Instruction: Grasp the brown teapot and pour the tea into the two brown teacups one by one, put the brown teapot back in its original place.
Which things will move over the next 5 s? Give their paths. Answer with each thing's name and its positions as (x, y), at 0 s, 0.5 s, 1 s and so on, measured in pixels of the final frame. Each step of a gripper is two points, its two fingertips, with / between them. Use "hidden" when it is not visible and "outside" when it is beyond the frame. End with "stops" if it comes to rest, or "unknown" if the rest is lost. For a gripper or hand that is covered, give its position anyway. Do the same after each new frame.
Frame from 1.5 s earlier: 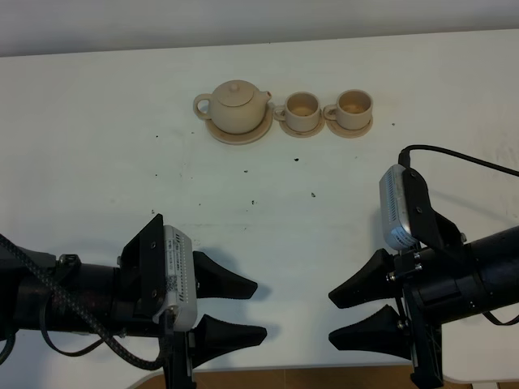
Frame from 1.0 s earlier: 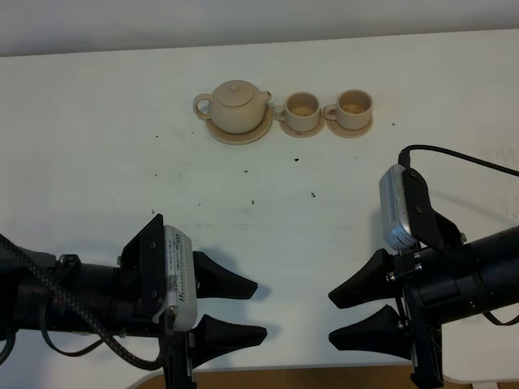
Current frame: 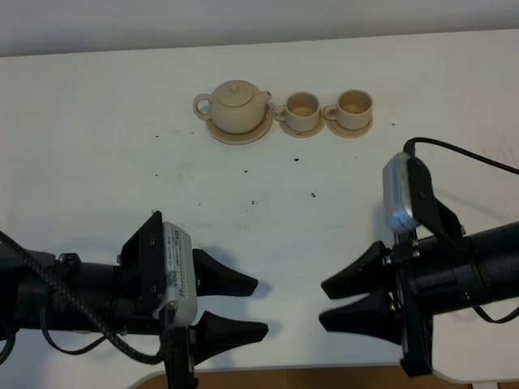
left gripper: (258, 283)/(268, 328) (238, 239)/(251, 275) (218, 194)/(234, 222) (205, 135)/(226, 160) (231, 111)/(240, 145) (238, 118)/(243, 152) (236, 111)/(237, 143) (236, 105)/(235, 137) (229, 100)/(225, 128) (216, 96)/(209, 118) (194, 98)/(189, 119)
right gripper: (321, 284)/(319, 318) (387, 271)/(388, 305) (453, 258)/(458, 292) outside outside outside outside outside outside outside outside

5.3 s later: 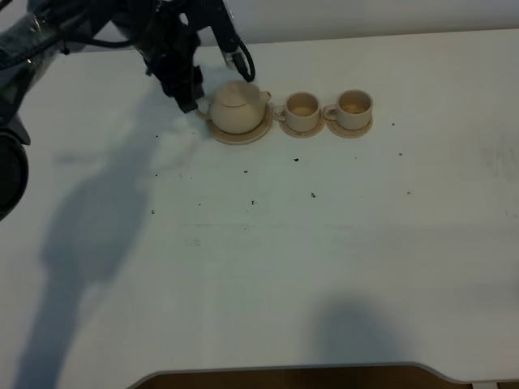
left gripper: (200, 89)/(194, 109) (207, 107)/(201, 129) (203, 113)/(195, 135) (203, 115)/(199, 136) (205, 114)/(203, 135) (209, 111)/(206, 132) (212, 108)/(209, 129) (212, 108)/(210, 127) (213, 109)/(210, 129) (211, 109)/(208, 128) (207, 108)/(206, 125)

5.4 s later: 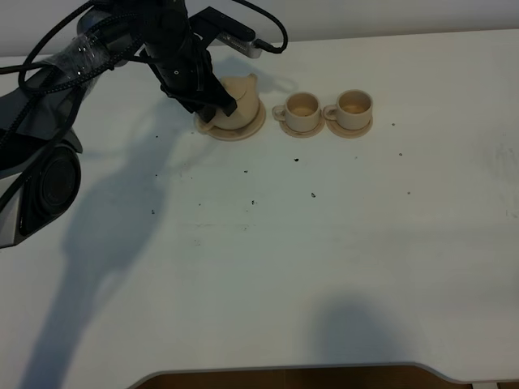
brown teapot: (231, 103) (231, 103) (231, 103) (232, 101) (233, 90) (248, 77) (287, 82) (322, 88) (305, 84) (303, 74) (304, 64)
left gripper: (204, 109)/(207, 122) (202, 114)/(206, 122) (201, 115)/(205, 122) (202, 114)/(206, 119) (202, 103)/(206, 109) (213, 90)/(217, 96) (250, 96)/(254, 102) (282, 105)/(287, 113) (270, 97)/(274, 108) (268, 86)/(270, 98) (268, 75)/(268, 89)

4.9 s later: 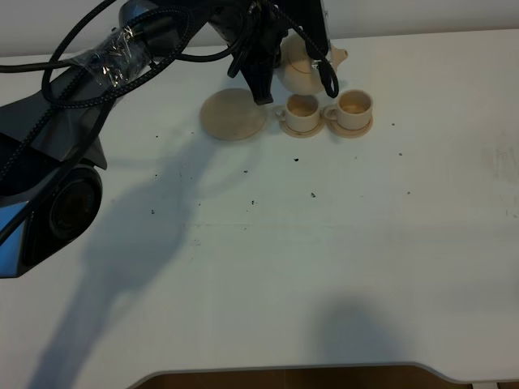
brown teapot: (305, 65) (301, 61) (304, 62) (307, 59) (309, 60) (316, 64) (318, 64) (320, 63) (322, 61) (324, 58) (328, 54)
left gripper: (268, 76)/(269, 90) (264, 70)/(263, 85) (266, 66)/(264, 80) (269, 58)/(266, 72) (272, 56)/(267, 69) (279, 55)/(274, 67) (283, 52)/(278, 64) (285, 49)/(280, 59) (288, 44)/(283, 54) (292, 39)/(287, 48) (298, 33)/(293, 42)

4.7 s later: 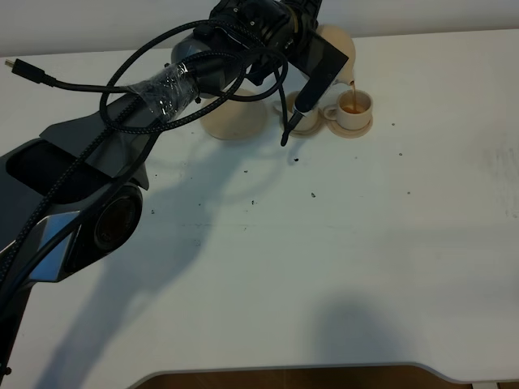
brown teapot: (325, 56) (331, 52) (329, 50) (329, 49) (329, 48) (327, 48) (327, 48) (329, 46) (331, 46) (329, 60) (321, 55)
left gripper: (294, 36)/(289, 45) (301, 31)/(296, 40) (300, 28)/(295, 37) (301, 26)/(296, 35) (302, 24)/(297, 32) (302, 22)/(297, 30) (302, 22)/(297, 30) (304, 19)/(299, 28) (307, 19)/(302, 28) (301, 36)/(296, 44) (288, 46)/(283, 57)

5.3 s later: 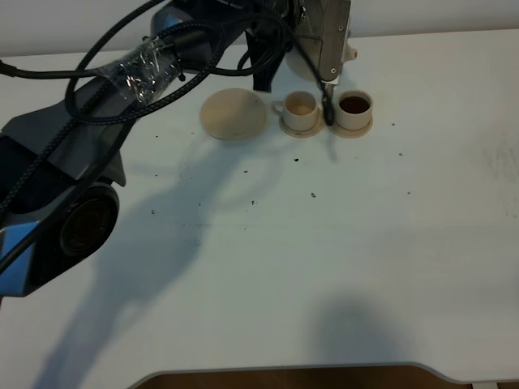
brown teapot: (316, 52) (317, 104) (320, 139) (313, 126) (272, 87) (248, 70) (249, 67) (251, 65) (254, 63) (260, 65) (266, 68)
left gripper: (280, 52)/(276, 65) (280, 114)/(281, 125) (283, 149)/(287, 156) (273, 133)/(278, 141) (234, 96)/(236, 107) (212, 76)/(210, 88) (212, 67)/(209, 79) (216, 60)/(212, 71) (220, 52)/(215, 63) (227, 49)/(222, 60) (234, 49)/(230, 59)

